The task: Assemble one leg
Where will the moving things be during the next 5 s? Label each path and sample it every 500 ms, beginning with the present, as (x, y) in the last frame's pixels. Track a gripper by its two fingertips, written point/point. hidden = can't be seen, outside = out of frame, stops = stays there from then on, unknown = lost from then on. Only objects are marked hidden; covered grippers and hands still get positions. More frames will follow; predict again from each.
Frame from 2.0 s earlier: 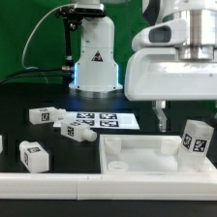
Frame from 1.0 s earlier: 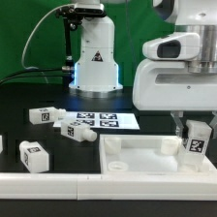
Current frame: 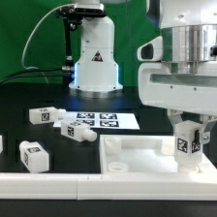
gripper: (185, 137)/(199, 141) (184, 138)/(200, 142) (168, 137)/(210, 140) (174, 138)/(214, 136) (184, 138)/(202, 138) (182, 137)/(199, 139) (186, 136)/(194, 140) (174, 135)/(211, 142) (169, 136)/(212, 139) (180, 136)/(209, 137) (183, 136)/(202, 139)

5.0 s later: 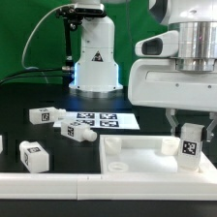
gripper: (183, 136)/(202, 139) (183, 135)/(192, 139) (185, 135)/(194, 140) (178, 134)/(215, 141) (177, 135)/outside (185, 137)/(204, 140) (183, 137)/(197, 142) (184, 137)/(192, 143) (175, 134)/(213, 142) (172, 138)/(215, 140) (184, 139)/(203, 141)

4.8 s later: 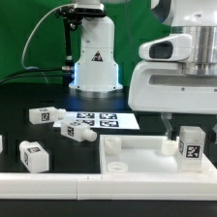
gripper: (172, 139)/(214, 141) (181, 139)/(200, 142) (186, 138)/(197, 143) (192, 138)/(194, 143) (180, 138)/(211, 147) (175, 140)/(215, 146) (176, 142)/outside (186, 142)/(204, 145) (189, 143)/(201, 148) (197, 144)/(198, 149) (197, 143)/(196, 152)

